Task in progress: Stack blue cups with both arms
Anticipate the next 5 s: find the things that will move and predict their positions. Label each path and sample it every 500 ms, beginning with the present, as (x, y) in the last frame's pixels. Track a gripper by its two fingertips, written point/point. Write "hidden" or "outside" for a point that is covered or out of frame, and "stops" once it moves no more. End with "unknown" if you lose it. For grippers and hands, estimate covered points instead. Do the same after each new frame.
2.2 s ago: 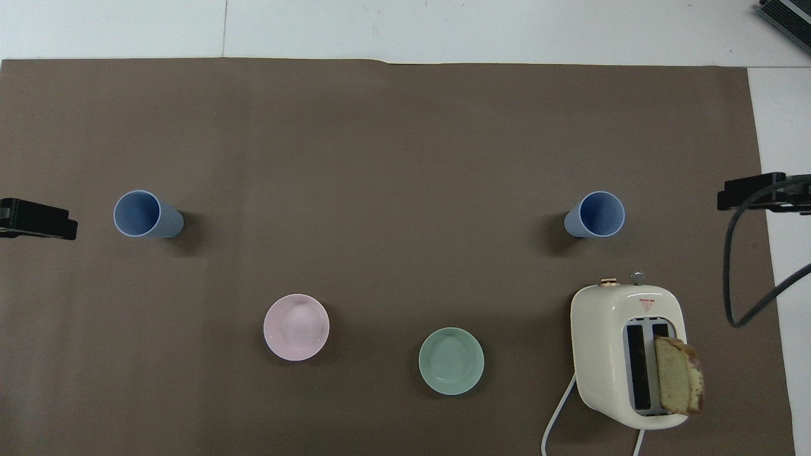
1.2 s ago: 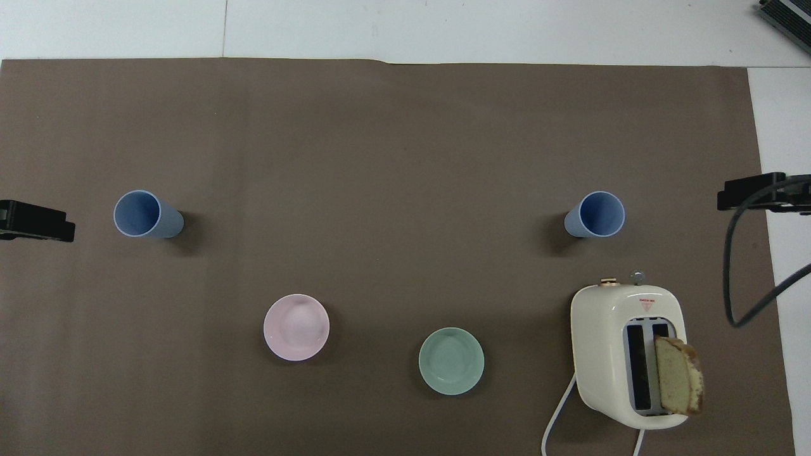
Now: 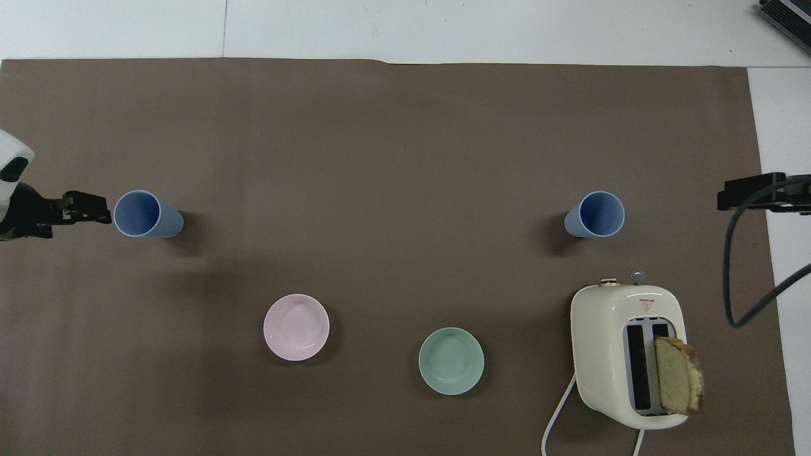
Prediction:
blue cup: (147, 215) (147, 215) (147, 215) (146, 212) (155, 193) (234, 177) (315, 198) (366, 215) (368, 220) stops
robot's left gripper: (99, 218)/(43, 233) (127, 218)/(77, 233) (133, 213)/(86, 228) (129, 218)/(113, 223) (116, 200)/(114, 201) (202, 186)/(200, 187) (310, 205)/(308, 206) (346, 223)/(344, 224) (349, 226)/(346, 227) (362, 216)/(325, 232) (314, 189)/(266, 210)
robot's right gripper: (802, 205)/(725, 201) (802, 205)/(725, 201) (802, 205)/(725, 201) (802, 205)/(725, 201) (802, 205)/(725, 201) (802, 205)/(725, 201) (802, 205)/(725, 201) (802, 205)/(725, 201) (802, 205)/(725, 201) (801, 211)/(724, 207) (766, 205)/(696, 201)

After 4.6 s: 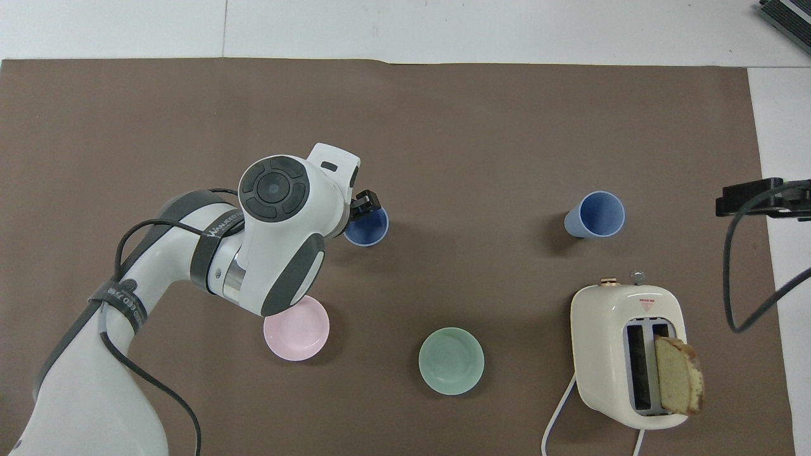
blue cup: (596, 215) (596, 215) (596, 215) (596, 215) (596, 215) (596, 215) (596, 215) (596, 215) (594, 213) (573, 194) (511, 197)
robot's left gripper: (361, 212)/(319, 231) (294, 188)/(243, 209) (209, 206)/(149, 214) (134, 222)/(71, 222) (77, 231)/outside (66, 238)/outside (69, 247)/outside (66, 251)/outside stops
robot's right gripper: (800, 211)/(723, 207) (757, 202)/(688, 198) (702, 192)/(644, 189) (669, 194)/(617, 191) (665, 212)/(615, 208) (657, 223)/(608, 220) (654, 223)/(609, 225) (635, 219)/(606, 220) (614, 218)/(611, 218) (597, 198)/(594, 198) (538, 199)/(535, 198)

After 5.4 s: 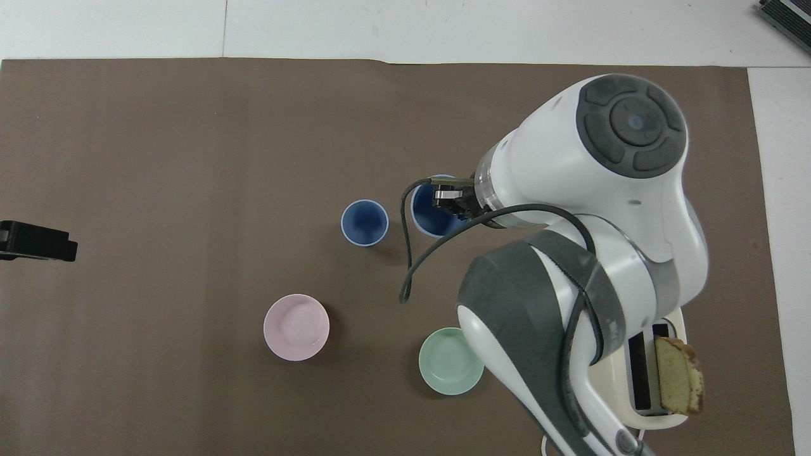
blue cup: (437, 208) (395, 212) (374, 208) (369, 211) (368, 216) stops
robot's right gripper: (463, 214)/(460, 214) (415, 215)/(412, 215) (393, 211)/(390, 211) (396, 216)/(393, 216) (396, 218)/(393, 219) (394, 219)/(391, 219) (388, 222)/(385, 223) (393, 225)/(383, 225) (406, 222)/(372, 223) (447, 189)/(393, 187) (547, 173)/(486, 168)

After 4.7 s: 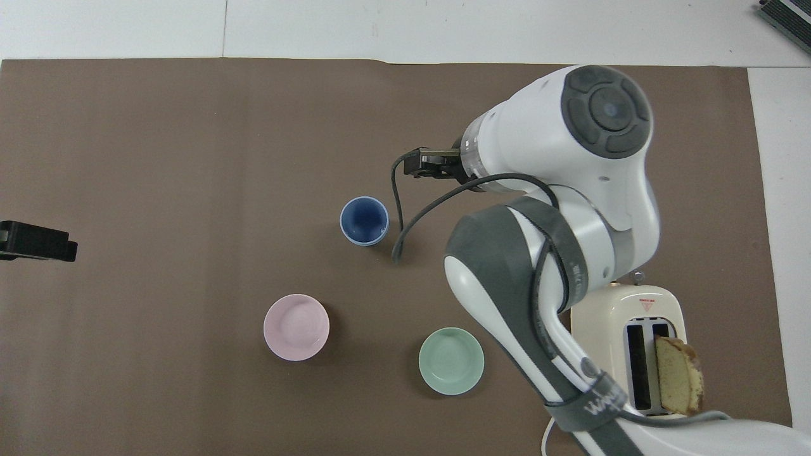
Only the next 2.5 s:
robot's right gripper: (476, 176)/(420, 172) (594, 170)/(531, 167) (735, 169)/(665, 174) (782, 197)/(707, 199) (793, 199)/(717, 199) (801, 199)/(725, 199)

